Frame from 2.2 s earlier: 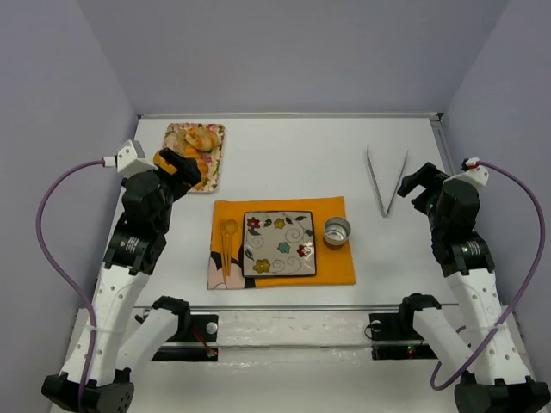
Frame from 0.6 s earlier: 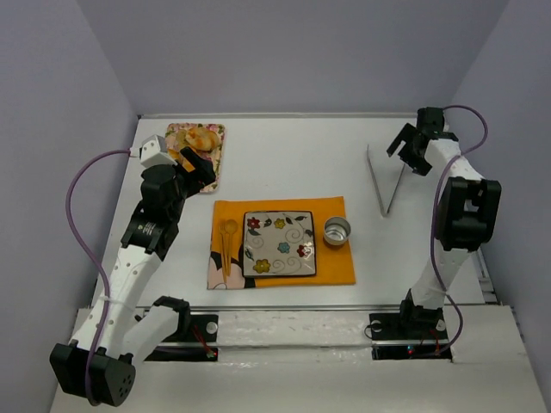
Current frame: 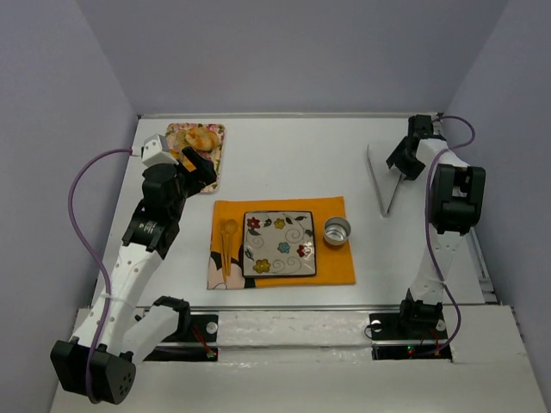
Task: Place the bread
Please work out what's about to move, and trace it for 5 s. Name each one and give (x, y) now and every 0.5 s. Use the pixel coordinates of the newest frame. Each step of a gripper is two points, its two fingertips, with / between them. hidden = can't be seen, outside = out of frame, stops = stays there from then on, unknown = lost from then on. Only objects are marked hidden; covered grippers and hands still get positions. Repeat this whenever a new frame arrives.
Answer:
metal tongs: (386, 181) (386, 181) (378, 156) (343, 155) (331, 157) (327, 161) (325, 165) (323, 165) (321, 167) (304, 164) (259, 166)
robot's left gripper: (185, 174)/(211, 162) (185, 175)/(211, 162) (216, 166)/(239, 162) (290, 182)/(304, 198) (325, 189)/(335, 208) (338, 180)/(346, 199) (340, 180)/(346, 199) (340, 181)/(343, 194) (327, 180)/(333, 190) (303, 176)/(310, 185) (248, 166)/(266, 165)
robot's right gripper: (394, 169)/(407, 178) (400, 176)/(403, 178) (390, 160)/(390, 160) (338, 147)/(338, 147) (329, 145)/(329, 145) (321, 153)/(321, 153) (317, 156)/(317, 156) (315, 154)/(315, 154) (316, 152)/(317, 148) (353, 120)/(362, 118) (378, 123)/(390, 123)

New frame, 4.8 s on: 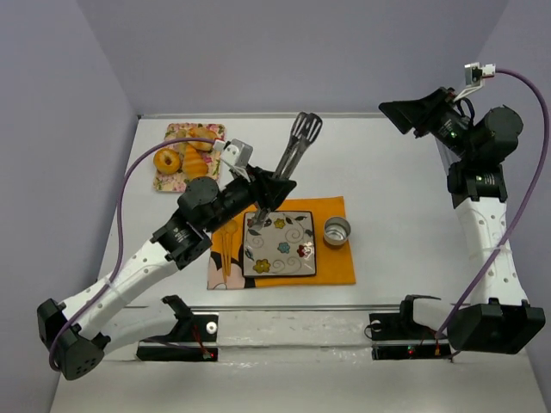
metal tongs: (286, 164) (215, 168) (211, 171) (202, 176) (199, 176) (205, 176) (219, 176) (262, 231) (283, 259) (282, 242) (282, 192)
striped croissant: (195, 168) hidden hidden hidden hidden hidden (221, 144) (267, 205) (289, 242) hidden (289, 244)
robot's left gripper: (282, 173)/(293, 179) (208, 177)/(226, 172) (203, 189)/(224, 185) (194, 197)/(215, 195) (192, 196)/(213, 195) (196, 193)/(210, 192) (201, 187)/(216, 184) (269, 255)/(283, 257) (268, 275)/(290, 278) (266, 263)/(288, 266) (270, 173)/(290, 173)
robot's right gripper: (381, 103)/(391, 102) (380, 147)/(397, 149) (376, 158)/(395, 162) (375, 161)/(396, 165) (375, 161)/(397, 166) (377, 160)/(399, 166) stops

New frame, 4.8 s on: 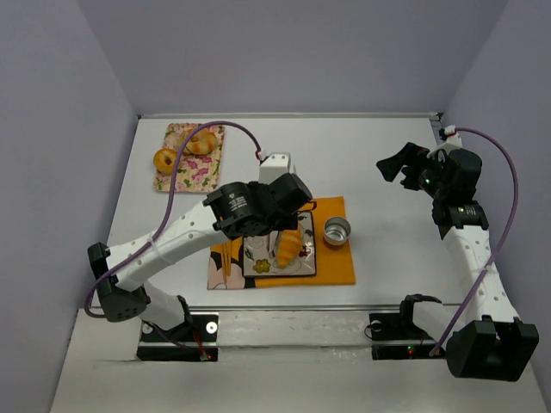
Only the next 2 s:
metal tongs: (282, 217) (283, 152) (263, 144) (252, 157) (251, 160)
robot's left gripper: (269, 216)/(290, 217) (269, 135)/(284, 137) (241, 155)/(258, 158) (238, 161)/(262, 165) (225, 129)/(255, 128)
robot's right gripper: (378, 162)/(401, 167) (384, 160)/(408, 166) (385, 162)/(410, 171) (386, 163)/(410, 171) (388, 166)/(412, 175)

